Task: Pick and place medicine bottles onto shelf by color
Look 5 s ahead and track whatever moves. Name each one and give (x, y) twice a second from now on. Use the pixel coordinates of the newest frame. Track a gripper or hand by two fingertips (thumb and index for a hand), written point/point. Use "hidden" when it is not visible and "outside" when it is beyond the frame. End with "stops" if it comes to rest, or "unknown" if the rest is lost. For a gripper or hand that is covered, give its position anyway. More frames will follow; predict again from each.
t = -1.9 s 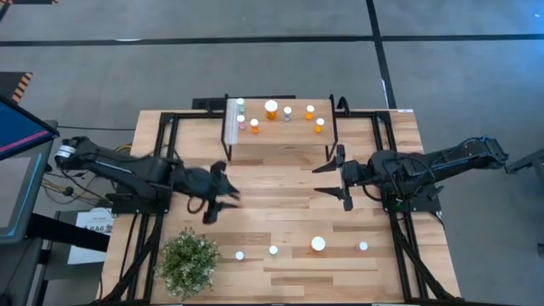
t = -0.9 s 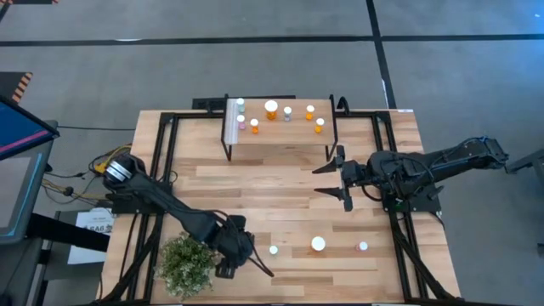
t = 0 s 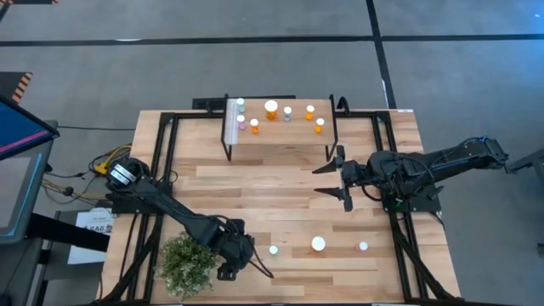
small pink medicine bottle: hidden hidden hidden hidden (257, 172) (260, 153) (271, 128) stops
robot's left gripper: (241, 245)/(238, 264) (242, 245)/(239, 261) (240, 250)/(239, 256) (246, 229)/(245, 235) (254, 183)/(254, 190) (256, 146)/(256, 153) (269, 126)/(269, 132) (268, 125)/(269, 131) (266, 124)/(267, 131) (265, 118)/(267, 129) (265, 111)/(267, 123)
robot's right gripper: (314, 190)/(313, 173) (314, 190)/(313, 173) (314, 190)/(313, 173) (314, 190)/(312, 173) (294, 189)/(294, 172) (292, 182)/(293, 165) (293, 184)/(293, 167) (295, 186)/(294, 169) stops

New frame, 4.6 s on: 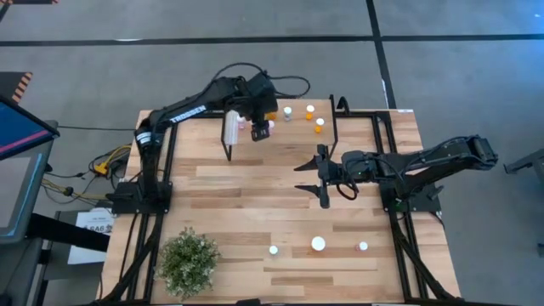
robot's left gripper: (263, 114)/(266, 125) (264, 113)/(266, 127) (250, 143)/(250, 159) (244, 163)/(244, 177) (238, 161)/(238, 176) (243, 185)/(241, 201) stops
robot's right gripper: (295, 187)/(295, 170) (296, 191)/(295, 174) (298, 191)/(297, 173) (298, 193)/(297, 175) (303, 188)/(302, 169) (311, 200)/(308, 182) (320, 198)/(320, 181) (328, 214)/(329, 199) (327, 216)/(325, 201) (322, 211)/(321, 195) (317, 230)/(314, 215)

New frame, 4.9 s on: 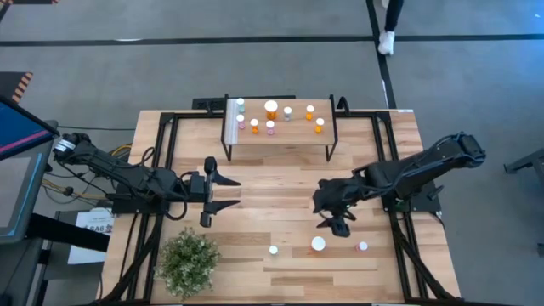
human hand: outside (439, 34)/(433, 39) (438, 55)/(431, 59) (435, 81)/(428, 84) (446, 84)/(439, 86) (503, 125)/(495, 130) outside outside outside outside outside
robot's right gripper: (318, 228)/(314, 213) (321, 237)/(319, 223) (321, 247)/(318, 232) (323, 252)/(320, 236) (319, 254)/(317, 239) (316, 251)/(315, 236) (323, 252)/(321, 237) (322, 250)/(320, 233) (319, 250)/(318, 234) stops

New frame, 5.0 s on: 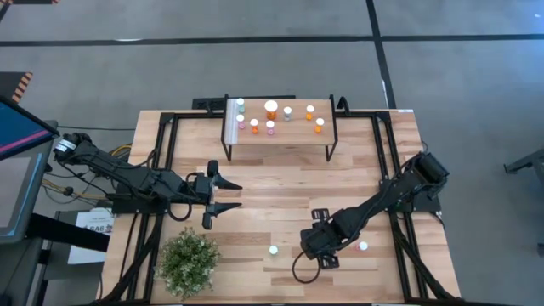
robot's right gripper: (318, 246)/(316, 236) (317, 233)/(315, 221) (303, 163)/(304, 150) (290, 137)/(291, 126) (288, 132)/(290, 121) (288, 129)/(290, 116) (295, 126)/(298, 112) (314, 159)/(314, 143) (341, 213)/(340, 196) (363, 241)/(364, 224) (364, 248)/(366, 233)

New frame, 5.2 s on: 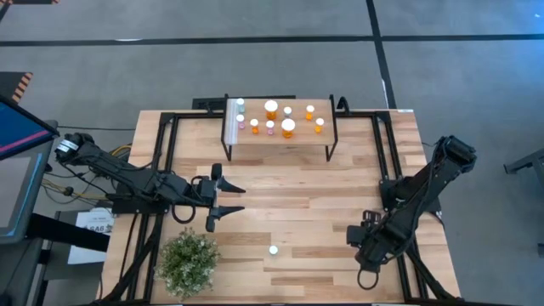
small pink medicine bottle: hidden hidden hidden (339, 224) (320, 164) (308, 132) (306, 127) stops
robot's right gripper: (362, 252)/(363, 236) (363, 252)/(365, 237) (363, 249)/(364, 240) (349, 241)/(349, 232) (318, 169)/(319, 161) (307, 132)/(308, 125) (308, 129)/(310, 122) (307, 129)/(309, 120) (319, 127)/(321, 118) (315, 179)/(313, 167) (300, 248)/(294, 237)

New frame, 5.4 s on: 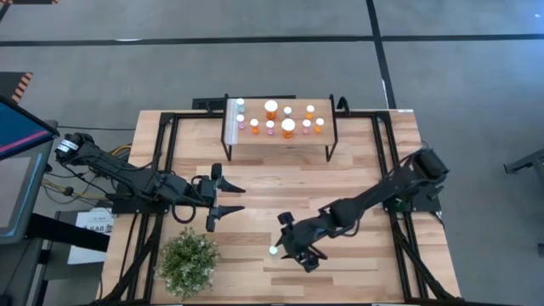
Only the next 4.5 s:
small green medicine bottle: (273, 250) (273, 250) (273, 250) (273, 250) (273, 250) (275, 242) (290, 192) (309, 138) (322, 103) (320, 107)
robot's right gripper: (282, 258)/(277, 246) (276, 260)/(270, 246) (275, 258)/(269, 244) (275, 256)/(271, 244) (274, 254)/(271, 246) (276, 247)/(273, 240) (287, 211)/(285, 204) (309, 128)/(312, 122) (320, 100)/(324, 95) (318, 108)/(322, 103)

